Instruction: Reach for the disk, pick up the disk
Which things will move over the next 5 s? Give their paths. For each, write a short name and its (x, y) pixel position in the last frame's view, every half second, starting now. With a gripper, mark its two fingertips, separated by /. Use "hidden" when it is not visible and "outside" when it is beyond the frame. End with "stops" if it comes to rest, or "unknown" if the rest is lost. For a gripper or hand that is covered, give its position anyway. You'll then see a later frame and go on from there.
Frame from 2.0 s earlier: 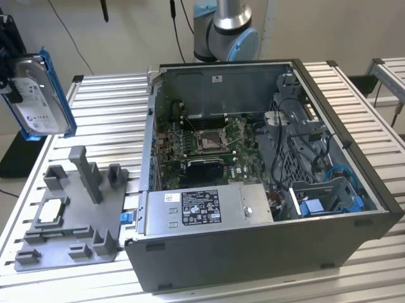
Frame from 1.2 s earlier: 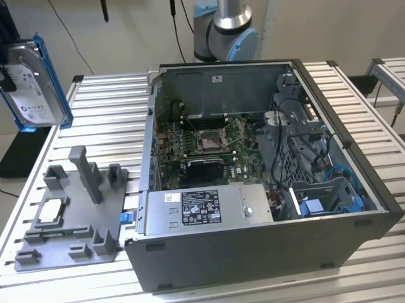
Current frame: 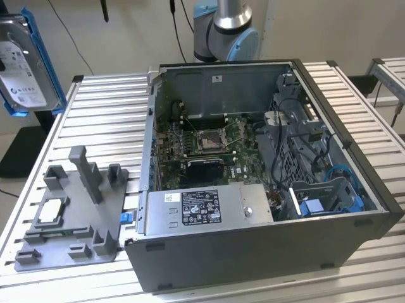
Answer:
hard disk in blue caddy: (24, 66) (20, 57) (16, 50) (13, 44) (12, 41) (11, 40) (12, 40) (16, 40) (22, 40) (26, 40) (29, 39)
black robot gripper: (0, 70)/(6, 63) outside outside outside outside outside outside outside outside (1, 42)/(7, 35) (3, 42)/(9, 35)

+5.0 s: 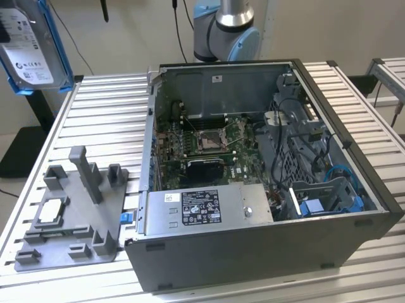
hard disk in blue caddy: (29, 39) (33, 39) (37, 39) (42, 39) (47, 38) (53, 38) (58, 37) (64, 37) (69, 37) (75, 36) (81, 36)
black robot gripper: (3, 42)/(9, 35) (7, 42)/(13, 35) (12, 41)/(18, 34) (17, 41)/(23, 34) (23, 41)/(29, 34) (29, 40)/(35, 33) (35, 40)/(40, 33) (41, 39)/(46, 33) (47, 39)/(52, 32) (53, 39)/(58, 32) (59, 39)/(64, 32)

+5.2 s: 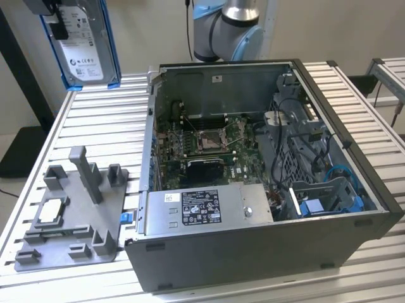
hard disk in blue caddy: (83, 36) (88, 36) (93, 35) (99, 35) (104, 35) (110, 34) (116, 34) (122, 34) (128, 33) (133, 33) (139, 32)
black robot gripper: (61, 39)/(66, 32) (67, 38)/(71, 31) (73, 38)/(77, 31) (78, 38)/(82, 31) (84, 38)/(88, 31) (90, 37)/(94, 30) (96, 37)/(100, 30) (102, 36)/(106, 30) (108, 36)/(111, 29) (114, 36)/(117, 29) (119, 35)/(122, 28)

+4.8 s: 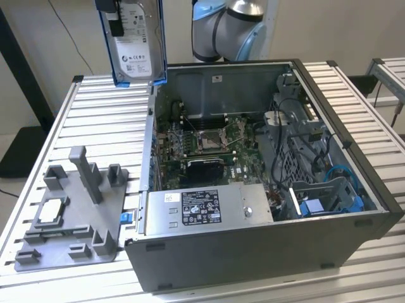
hard disk in blue caddy: (137, 33) (142, 32) (148, 32) (153, 31) (160, 31) (171, 30) (181, 30) (192, 29) (202, 28) (211, 28) (220, 27)
black robot gripper: (118, 35)/(120, 28) (122, 35)/(125, 28) (128, 35)/(131, 28) (135, 34)/(137, 27) (142, 34)/(144, 27) (153, 33)/(155, 26) (165, 33)/(166, 26) (176, 32)/(177, 25) (186, 31)/(187, 25) (196, 31)/(196, 25) (206, 30)/(206, 24)

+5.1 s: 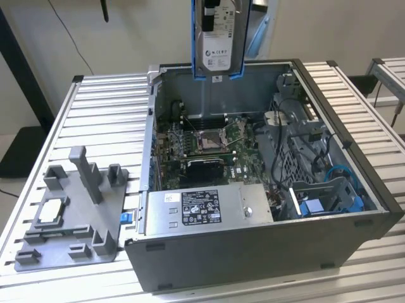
hard disk in blue caddy: (221, 27) (229, 27) (236, 26) (244, 26) (250, 25) (256, 25) (263, 25) (271, 24) (278, 24) (285, 23) (291, 23)
black robot gripper: (208, 30)/(208, 24) (215, 30)/(215, 24) (222, 29)/(222, 23) (230, 29)/(230, 23) (236, 29)/(235, 22) (243, 28)/(242, 22) (251, 28)/(249, 22) (258, 28)/(257, 21) (266, 27)/(264, 21) (273, 27)/(271, 21) (279, 27)/(277, 21)

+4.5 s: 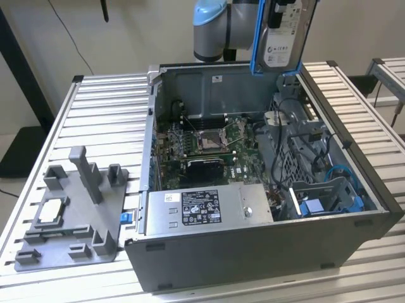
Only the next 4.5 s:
hard disk in blue caddy: (285, 23) (291, 23) (296, 22) (301, 22) (301, 22) (301, 22) (302, 23) (303, 26) (306, 29) (308, 31)
black robot gripper: (273, 27)/(271, 21) (279, 27)/(277, 21) (285, 27)/(282, 20) (289, 27)/(287, 20) (289, 27)/(287, 20) (289, 27)/(287, 20) (290, 28)/(288, 21) (292, 30)/(290, 23) (294, 33)/(291, 26) (296, 35)/(293, 28)

